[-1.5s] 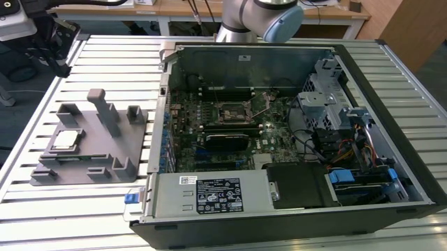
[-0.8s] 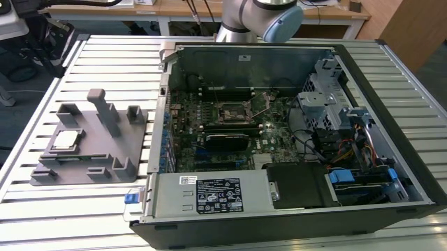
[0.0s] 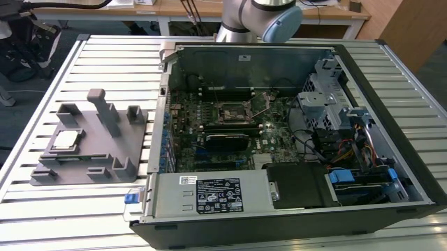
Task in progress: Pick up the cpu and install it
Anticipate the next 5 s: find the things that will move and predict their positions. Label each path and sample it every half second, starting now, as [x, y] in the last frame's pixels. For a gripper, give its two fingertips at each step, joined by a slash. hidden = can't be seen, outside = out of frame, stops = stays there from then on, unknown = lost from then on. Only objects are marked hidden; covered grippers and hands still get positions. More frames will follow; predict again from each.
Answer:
gripper: [55, 86]/[54, 86] [49, 88]/[48, 88] [43, 89]/[42, 89] [38, 90]/[37, 90] [34, 90]/[32, 90] [30, 91]/[29, 90] [29, 91]/[27, 91] [28, 91]/[27, 91] [28, 92]/[27, 92] stops

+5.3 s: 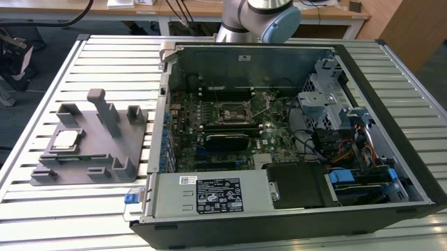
gripper: [32, 96]/[31, 96] [33, 98]/[32, 98] [35, 100]/[32, 100] [40, 103]/[27, 102] [45, 104]/[21, 104] [49, 105]/[16, 105] [52, 107]/[16, 107] [54, 110]/[18, 109] [55, 113]/[21, 112] stops

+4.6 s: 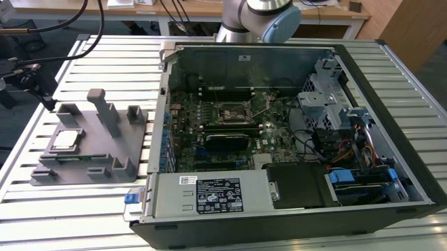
gripper: [57, 114]/[22, 113] [57, 115]/[23, 114] [58, 116]/[24, 115] [59, 117]/[25, 117] [61, 119]/[27, 119] [65, 122]/[32, 122] [68, 124]/[35, 124] [69, 126]/[37, 126] [71, 128]/[39, 129] [73, 130]/[41, 131] [74, 131]/[42, 132]

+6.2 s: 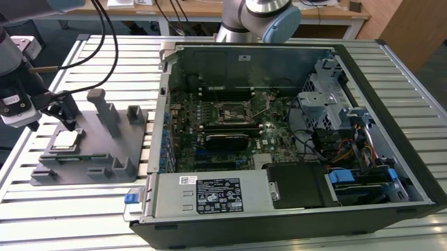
gripper: [76, 133]/[44, 134] [76, 134]/[45, 135] [76, 134]/[45, 135] [77, 135]/[46, 136] [77, 136]/[47, 137] [78, 137]/[48, 138] [79, 138]/[49, 139] [80, 139]/[50, 139] [81, 140]/[51, 141] [82, 142]/[53, 142] [83, 143]/[54, 144]

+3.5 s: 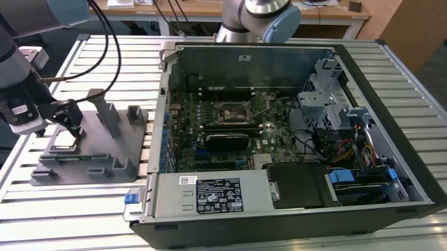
gripper: [80, 139]/[50, 139] [81, 140]/[51, 141] [82, 142]/[53, 142] [83, 143]/[54, 144] [84, 144]/[54, 144] [83, 145]/[57, 145] stops

